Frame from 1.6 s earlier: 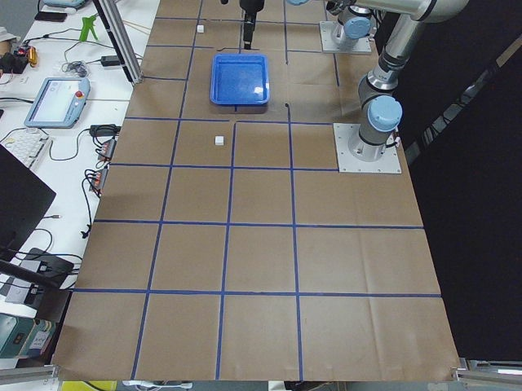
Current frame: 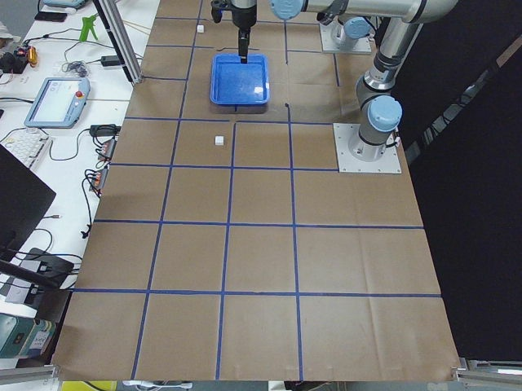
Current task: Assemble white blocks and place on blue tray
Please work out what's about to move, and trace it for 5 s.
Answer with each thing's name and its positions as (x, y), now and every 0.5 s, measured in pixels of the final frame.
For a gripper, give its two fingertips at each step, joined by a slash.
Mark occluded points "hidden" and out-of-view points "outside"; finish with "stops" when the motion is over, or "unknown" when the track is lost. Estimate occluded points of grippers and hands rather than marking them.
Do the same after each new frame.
white block: (219, 140) (219, 140) (219, 140) (219, 139) (218, 136) (216, 133) (216, 126) (221, 98) (229, 88) (236, 81) (239, 80)
left gripper: outside outside outside outside outside outside outside (187, 14)/(206, 14) (190, 20)/(208, 21) (192, 25)/(209, 26) (194, 24)/(208, 25)
right gripper: (243, 63)/(244, 55) (230, 93)/(229, 86) (217, 123)/(215, 116) (208, 146)/(205, 138) (210, 142)/(209, 134) (212, 138)/(213, 131) (214, 132)/(217, 124) (218, 102)/(224, 95) (225, 90)/(233, 87) (232, 82)/(241, 81) (234, 80)/(245, 80)

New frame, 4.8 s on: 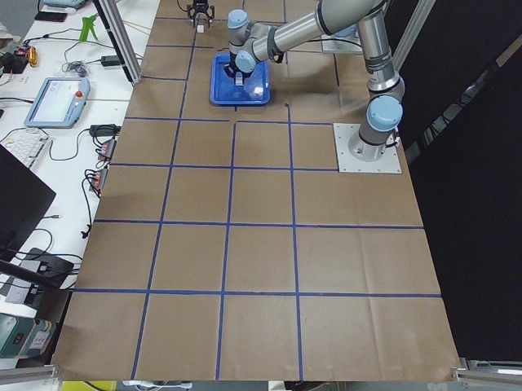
white block: (200, 29) (200, 22) (200, 16) (204, 13) (216, 23) (223, 44) (228, 59) (232, 65) (237, 72) stops
left gripper: (193, 26)/(209, 27) (194, 20)/(207, 21) (196, 15)/(206, 15) (200, 12)/(208, 12) (212, 21)/(221, 22) (219, 42)/(227, 43) (224, 57)/(232, 58) (228, 64)/(237, 64) (233, 70)/(242, 71) stops
right gripper: (235, 81)/(244, 80) (233, 80)/(246, 79) (231, 79)/(249, 78) (229, 75)/(250, 74) (228, 63)/(249, 62) (238, 50)/(260, 47) (245, 44)/(265, 40) (249, 46)/(263, 40) (252, 49)/(261, 41) (255, 50)/(261, 42) (257, 50)/(262, 42)

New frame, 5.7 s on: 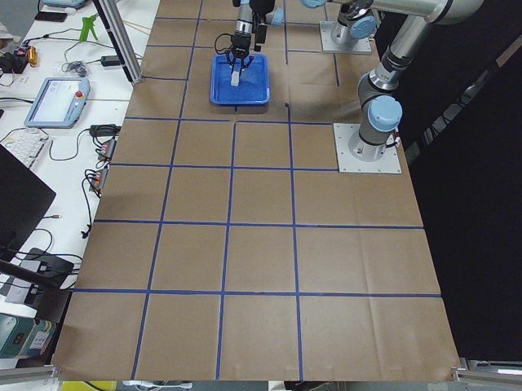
left gripper: (232, 73)/(241, 74) (232, 74)/(240, 75) (232, 75)/(240, 75) (232, 75)/(240, 76) (232, 76)/(240, 76) (232, 76)/(240, 77) (232, 76)/(240, 77) (229, 73)/(241, 75) (225, 69)/(242, 72) (225, 61)/(244, 65) (233, 44)/(250, 47)

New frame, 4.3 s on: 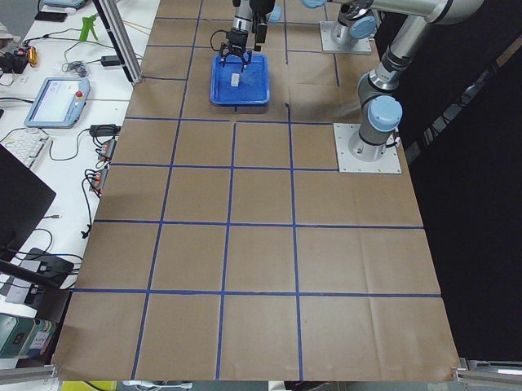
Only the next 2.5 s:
left gripper: (223, 67)/(242, 71) (230, 50)/(248, 53) (237, 33)/(253, 36) (243, 20)/(258, 22) outside outside

